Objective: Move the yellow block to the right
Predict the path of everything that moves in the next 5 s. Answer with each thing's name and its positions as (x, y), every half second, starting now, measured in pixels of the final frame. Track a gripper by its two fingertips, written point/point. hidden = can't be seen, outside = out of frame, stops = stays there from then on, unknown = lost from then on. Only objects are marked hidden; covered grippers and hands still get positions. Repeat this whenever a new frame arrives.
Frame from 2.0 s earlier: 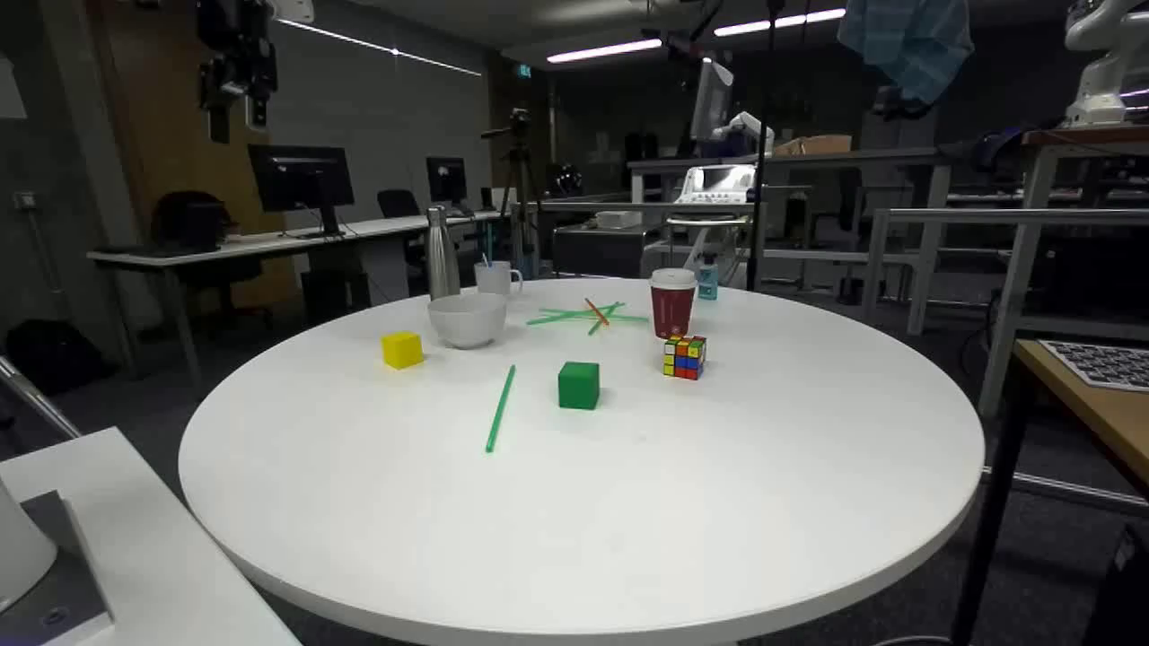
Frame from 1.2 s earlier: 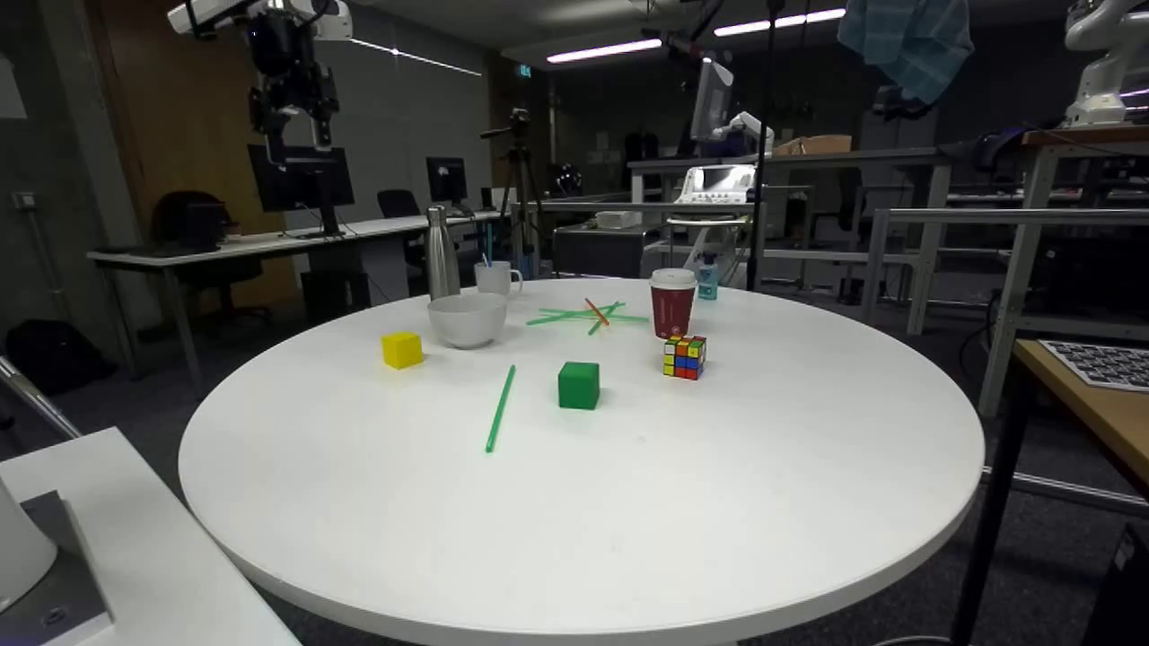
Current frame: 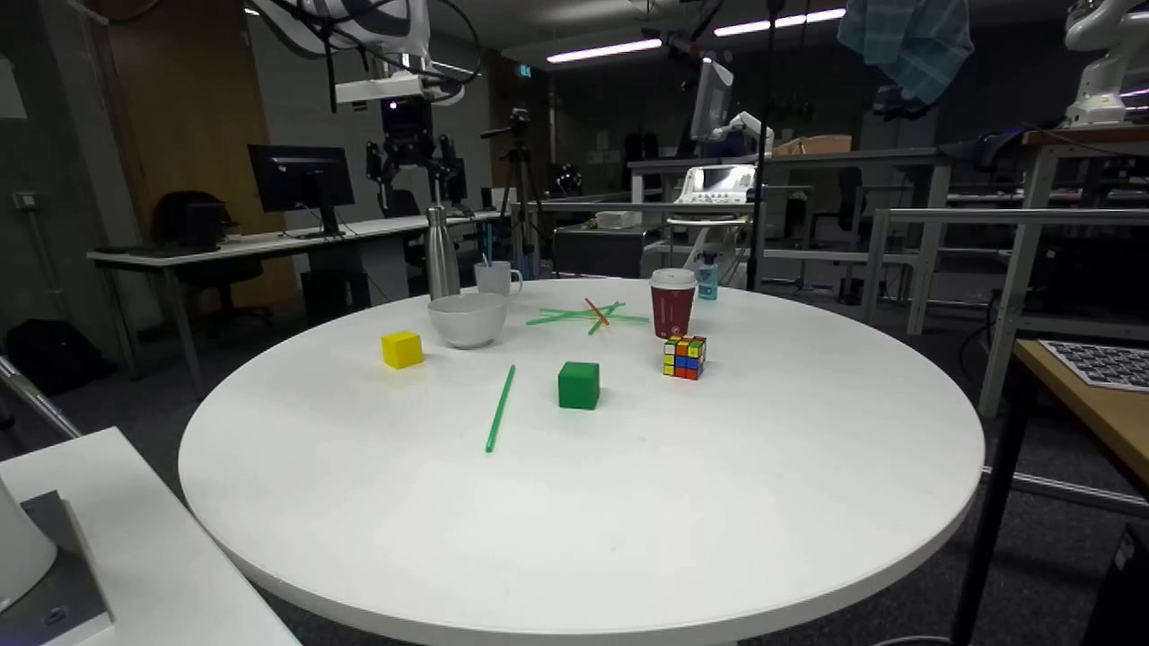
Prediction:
gripper: (442, 205)/(394, 208) (446, 219)/(405, 217) (425, 242)/(389, 238) (397, 284)/(365, 276) (393, 305)/(361, 296) (409, 304)/(375, 296) (431, 304)/(397, 299) (439, 306)/(405, 300) (437, 310)/(402, 304) (435, 313)/(401, 307) (408, 348)/(375, 338)

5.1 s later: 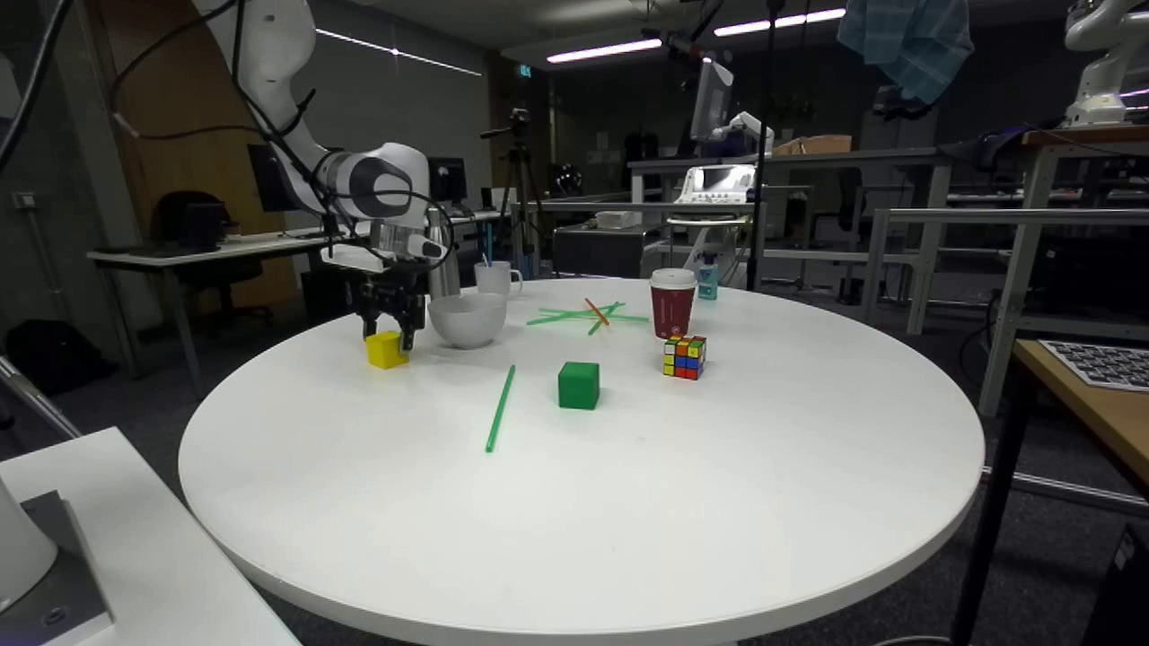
yellow block: (388, 350) (383, 349) (379, 346) (373, 345) (383, 341) (407, 328) (425, 319) (433, 322) (436, 325) (449, 331) (458, 341)
gripper: (406, 351)/(372, 341) (395, 362)/(366, 353) (390, 360)/(370, 353) (384, 358)/(363, 352) (388, 359)/(368, 353) (422, 339)/(402, 334) (434, 336)/(415, 331) (441, 340)/(421, 335) (444, 342)/(425, 337) (455, 349)/(437, 343) (463, 360)/(445, 353)

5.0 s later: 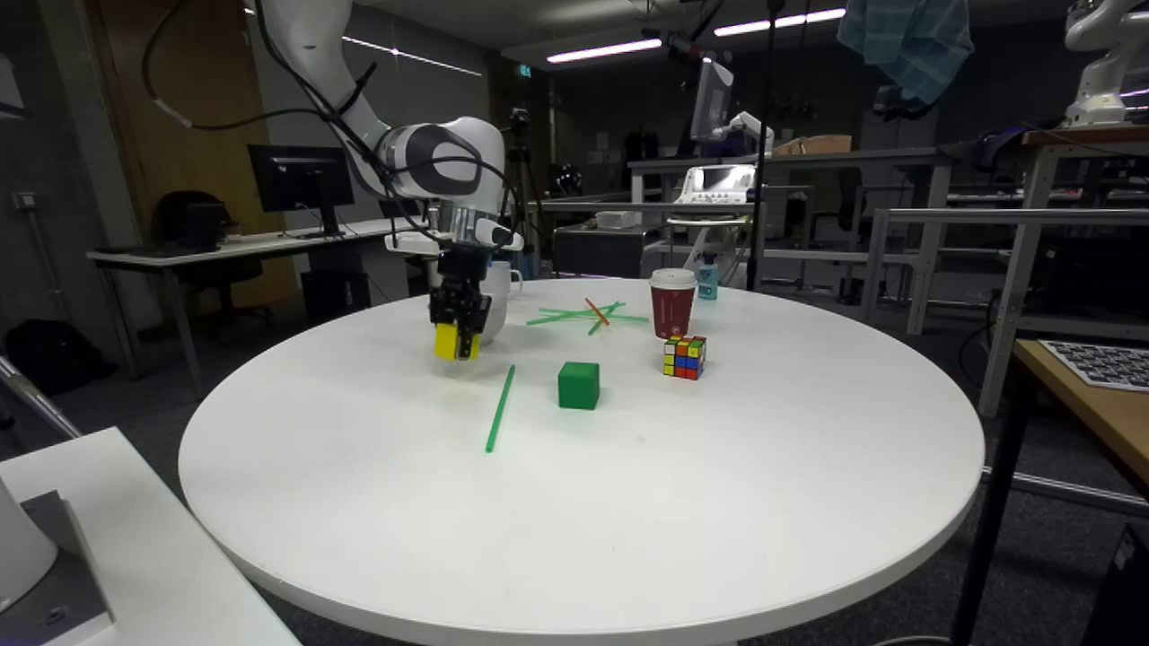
yellow block: (458, 341) (459, 347) (459, 353) (455, 355) stops
gripper: (463, 360)/(445, 353) (470, 362)/(452, 355) (468, 369)/(450, 362) (462, 373)/(444, 365) (457, 382)/(440, 374) (463, 379)/(434, 367) (464, 377)/(434, 365) (469, 360)/(439, 348) (471, 338)/(440, 329) (472, 329)/(440, 322) (473, 313)/(440, 307)

